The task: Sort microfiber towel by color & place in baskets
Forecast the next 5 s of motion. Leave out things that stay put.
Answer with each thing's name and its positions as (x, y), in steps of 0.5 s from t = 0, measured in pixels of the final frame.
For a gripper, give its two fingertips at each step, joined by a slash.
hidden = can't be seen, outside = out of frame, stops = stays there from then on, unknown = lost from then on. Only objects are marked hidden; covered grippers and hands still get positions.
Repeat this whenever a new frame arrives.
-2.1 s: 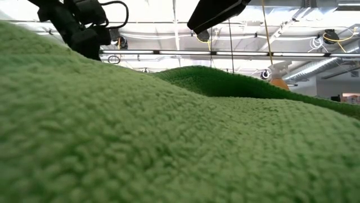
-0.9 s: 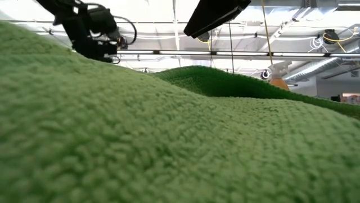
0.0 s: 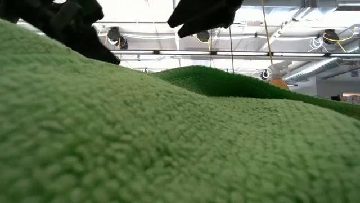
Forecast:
orange microfiber towel: hidden hidden hidden hidden hidden hidden hidden hidden (74, 42) (77, 31) (73, 28)
robot's left gripper: (119, 62)/(119, 62) (104, 38)/(104, 37) (89, 47)/(88, 46) (41, 91)/(6, 77) (29, 94)/outside (21, 118)/outside outside (28, 100)/(25, 100) (56, 30)/(55, 29) outside outside
robot's right gripper: (170, 23)/(179, 34) (161, 29)/(175, 44) outside/(171, 22) outside/(178, 12) outside/(174, 18) outside/(175, 16) outside/(175, 16) outside/(172, 14) outside/(141, 11) outside outside

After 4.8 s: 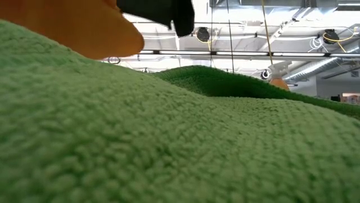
orange microfiber towel: (73, 27) (73, 29) (73, 31) (73, 33) (94, 29) (97, 26) (99, 30) (99, 31) (103, 29) (173, 14) (203, 30)
robot's left gripper: outside outside outside outside (50, 11)/outside outside outside outside outside outside (120, 27)/(112, 20)
robot's right gripper: outside outside outside outside outside outside outside outside outside outside (197, 20)/(198, 22)

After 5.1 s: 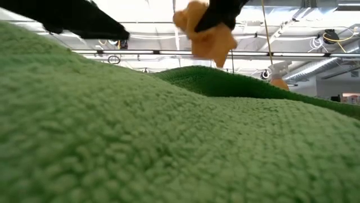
orange microfiber towel: (206, 35) hidden hidden hidden (217, 67) hidden hidden hidden hidden hidden hidden
robot's left gripper: (129, 34)/(122, 30) (137, 66)/(131, 74) (137, 67)/(130, 74) (139, 65)/(130, 68) (138, 66)/(128, 68) (138, 67)/(127, 69) (136, 69)/(125, 72) (139, 64)/(128, 68) (152, 62)/(148, 68) (178, 42)/(179, 42) (179, 48)/(178, 48)
robot's right gripper: (196, 32)/(196, 33) (193, 102)/(194, 102) (195, 114)/(200, 115) (199, 93)/(205, 96) (208, 66)/(213, 71) (206, 90)/(212, 92) (207, 91)/(214, 93) (218, 70)/(225, 69) (224, 95)/(233, 93) (233, 110)/(242, 109) (229, 109)/(240, 108)

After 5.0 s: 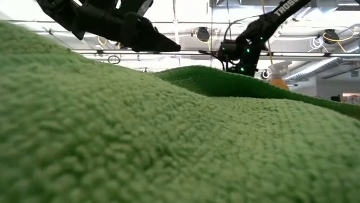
robot's left gripper: (179, 48)/(178, 48) (178, 49)/(174, 48) (173, 57)/(167, 57) (172, 55)/(165, 55) (172, 54)/(164, 53) (171, 56)/(162, 56) (168, 53)/(158, 51) stops
robot's right gripper: (229, 109)/(240, 108) (225, 119)/(235, 116) (226, 127)/(237, 122) (231, 130)/(237, 125) (234, 127)/(234, 127) (233, 120)/(234, 119) (229, 123)/(239, 119) (234, 127)/(243, 123) (233, 128)/(240, 125) (233, 128)/(239, 125) (237, 124)/(237, 124)

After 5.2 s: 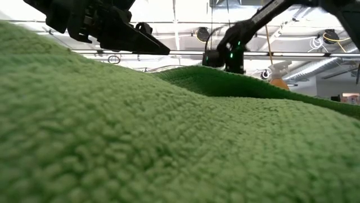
orange microfiber towel: hidden (221, 73) (199, 27) (183, 29) (166, 31) (150, 28) (150, 30) (149, 31) (146, 30) (146, 26) (150, 21)
robot's left gripper: (168, 51)/(157, 50) (171, 47)/(164, 45) outside outside (154, 6)/(158, 4) outside outside outside outside outside outside
robot's right gripper: (234, 113)/(235, 113) (219, 51)/(219, 51) outside outside outside outside outside outside outside/(163, 4) outside outside

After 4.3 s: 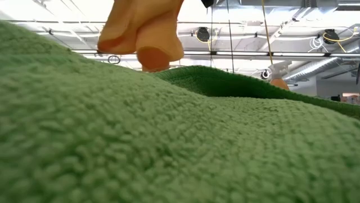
orange microfiber towel: (144, 28) (148, 23) (153, 18) (156, 15) (154, 20) (158, 21) (160, 24) (171, 24) (175, 17) (173, 14) (166, 23)
robot's left gripper: outside outside outside outside outside outside outside (144, 13)/(141, 5) outside outside outside

